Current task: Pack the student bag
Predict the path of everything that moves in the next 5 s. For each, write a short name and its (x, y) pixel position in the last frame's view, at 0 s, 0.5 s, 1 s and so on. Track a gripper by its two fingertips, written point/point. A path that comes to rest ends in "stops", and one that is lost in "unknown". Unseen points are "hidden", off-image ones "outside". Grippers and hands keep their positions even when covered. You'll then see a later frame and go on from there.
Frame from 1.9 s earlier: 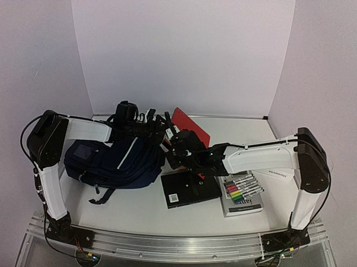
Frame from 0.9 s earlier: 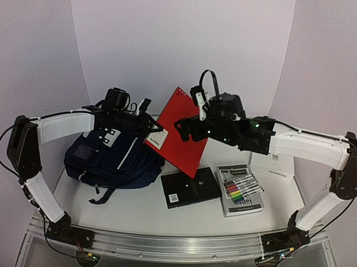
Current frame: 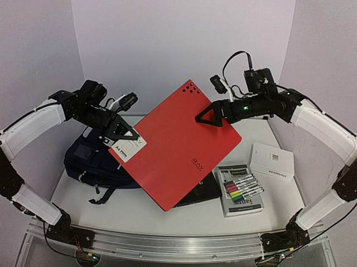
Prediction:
navy backpack: (114, 157) (114, 157) (114, 157) (114, 157) (113, 157) (132, 146) (144, 149) (145, 147) (143, 148) (139, 145) (130, 145)
red folder: (175, 145) (175, 144) (211, 139) (224, 130) (224, 130) (203, 128) (188, 143) (173, 142) (158, 147) (150, 148) (141, 150)
robot's left gripper: (138, 138)/(138, 137) (138, 137)/(139, 136) (127, 142)/(143, 143) (128, 152)/(142, 158) (132, 152)/(133, 153) (135, 115)/(136, 115) (141, 114)/(142, 114) (141, 112)/(142, 112) (141, 111)/(142, 111) (135, 112)/(136, 112) (120, 114)/(121, 114)
robot's right gripper: (197, 119)/(209, 117) (201, 120)/(201, 120) (227, 124)/(227, 124) (239, 121)/(239, 121) (240, 119)/(240, 120) (227, 119)/(227, 119) (212, 137)/(213, 137) (192, 137)/(192, 137) (170, 143)/(171, 144) (165, 137)/(175, 148) (198, 116)/(217, 128)

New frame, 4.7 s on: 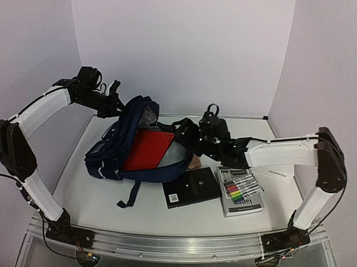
navy backpack: (133, 145) (127, 146) (122, 147) (119, 147) stops
red folder: (143, 150) (139, 151) (135, 152) (132, 152) stops
white book: (272, 161) (272, 161) (272, 161) (273, 161) (272, 161) (263, 158) (221, 163) (206, 169) stops
pack of coloured markers: (243, 188) (243, 188) (243, 188) (243, 188) (243, 188) (242, 189) (231, 196) (225, 202) stops
robot's left gripper: (127, 113)/(128, 112) (120, 116)/(120, 115) (120, 118)/(121, 118) (120, 119)/(121, 118) (120, 119)/(120, 119) (119, 120)/(120, 120) stops
robot's right gripper: (175, 125)/(189, 140) (225, 125)/(245, 134) (252, 149)/(268, 151) (255, 153)/(263, 153) (259, 150)/(259, 150) (261, 131)/(261, 131) (201, 143)/(201, 143) (176, 158)/(201, 151) (215, 145)/(236, 153) (229, 156)/(244, 170) (231, 161)/(240, 173)

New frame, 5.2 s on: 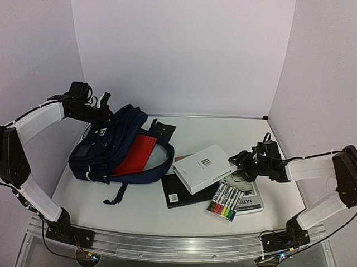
red folder: (132, 154) (132, 154) (133, 153) (134, 152) (136, 152) (139, 151) (139, 151) (137, 151) (134, 154) (132, 155) (131, 156)
white book: (205, 169) (205, 168) (195, 151) (184, 131) (151, 135) (130, 147) (126, 152) (121, 153) (118, 157) (117, 159) (116, 160)
robot's left gripper: (120, 123)/(120, 123) (119, 123)/(120, 123) (116, 118)/(116, 117) (116, 113)/(117, 112) (118, 110)/(119, 110) (119, 108)/(119, 108) (118, 108)/(118, 108) (118, 108)/(118, 108) (115, 113)/(115, 113) (112, 117)/(113, 117) (112, 118)/(113, 117)
robot's right gripper: (230, 159)/(238, 171) (229, 159)/(233, 168) (232, 136)/(235, 143) (215, 114)/(219, 121) (178, 122)/(184, 128) (146, 139)/(162, 150) (149, 143)/(163, 148) (132, 152)/(140, 154) (136, 154)/(153, 156) (197, 131)/(220, 132) (210, 166)/(227, 162)

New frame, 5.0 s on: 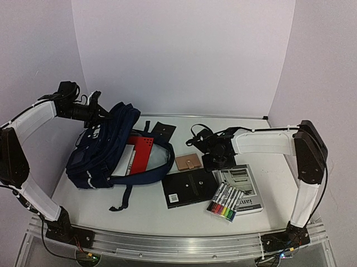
navy backpack: (115, 151) (115, 151) (115, 152) (115, 155) (117, 159) stops
grey ianra book: (239, 190) (241, 188) (242, 176) (230, 149) (208, 125) (180, 113) (175, 113) (176, 115) (172, 107) (170, 108) (170, 111)
pack of coloured markers: (225, 202) (227, 200) (234, 194) (236, 197) (241, 205) stops
robot's left gripper: (112, 118)/(113, 117) (112, 119)/(113, 118) (112, 119)/(113, 118) (119, 127)/(119, 127) (119, 114)/(127, 108) (150, 106)/(147, 105) (160, 100)/(152, 100) (156, 102)/(153, 101) (150, 97)/(149, 95) (147, 100)/(147, 95) (149, 104)/(150, 100)
robot's right gripper: (210, 167)/(227, 163) (220, 170)/(225, 169) (230, 154)/(230, 154) (231, 120)/(231, 120) (217, 90)/(217, 90) (201, 65)/(201, 65) (200, 65)/(200, 65) (199, 70)/(197, 76) (197, 78)/(196, 90) (194, 87)/(194, 97) (184, 107)/(187, 111)

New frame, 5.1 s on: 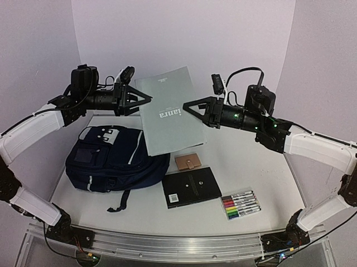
navy backpack: (117, 159) (117, 159) (117, 159) (117, 159) (123, 156) (128, 153) (134, 150) (136, 151) (137, 151) (138, 152) (139, 155)
grey ianra book: (170, 112) (191, 113) (207, 122) (207, 129) (189, 135) (171, 141) (153, 146) (136, 150) (137, 154) (138, 155) hidden
black notebook: (191, 187) (191, 187) (191, 187) (191, 187) (192, 189) (192, 190) (193, 191) (195, 194) stops
tan wallet: (188, 162) (188, 162) (188, 162) (188, 162) (192, 163) (196, 163) (200, 164) (203, 164) stops
robot's left gripper: (149, 104)/(150, 99) (128, 120)/(143, 116) (132, 150)/(152, 156) (142, 151)/(143, 151) (134, 125)/(135, 125) (134, 117)/(135, 117) (137, 119)/(138, 119) (140, 120)/(141, 120) (140, 121)/(140, 120) (141, 121)/(142, 120) (127, 126)/(141, 117)
robot's right gripper: (184, 107)/(187, 110) (199, 109)/(205, 113) (213, 118)/(221, 122) (214, 125)/(221, 129) (203, 131)/(209, 137) (184, 148)/(190, 154) (163, 139)/(168, 145) (146, 138)/(151, 144) (150, 139)/(166, 149) (186, 132)/(204, 142) (167, 152)/(182, 154)

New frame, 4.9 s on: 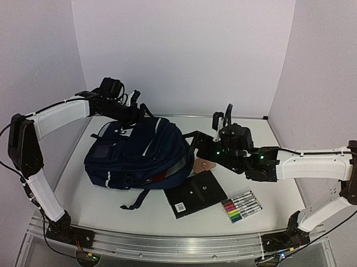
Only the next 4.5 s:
navy backpack: (139, 155) (139, 155) (139, 155) (139, 154) (138, 153) (138, 151) (140, 144) stops
robot's left gripper: (141, 125)/(154, 119) (92, 138)/(105, 124) (83, 171)/(95, 154) (90, 180)/(97, 166) (92, 185)/(96, 173) (97, 186)/(100, 175) (101, 156)/(101, 156) (101, 147)/(101, 147) stops
robot's right gripper: (184, 138)/(202, 144) (130, 184)/(141, 181) (124, 195)/(134, 192) (131, 181)/(138, 179) (134, 177)/(135, 177) (134, 174)/(134, 174) (137, 170)/(143, 170) (129, 170)/(134, 170) (135, 163)/(139, 163) (132, 161)/(135, 160)

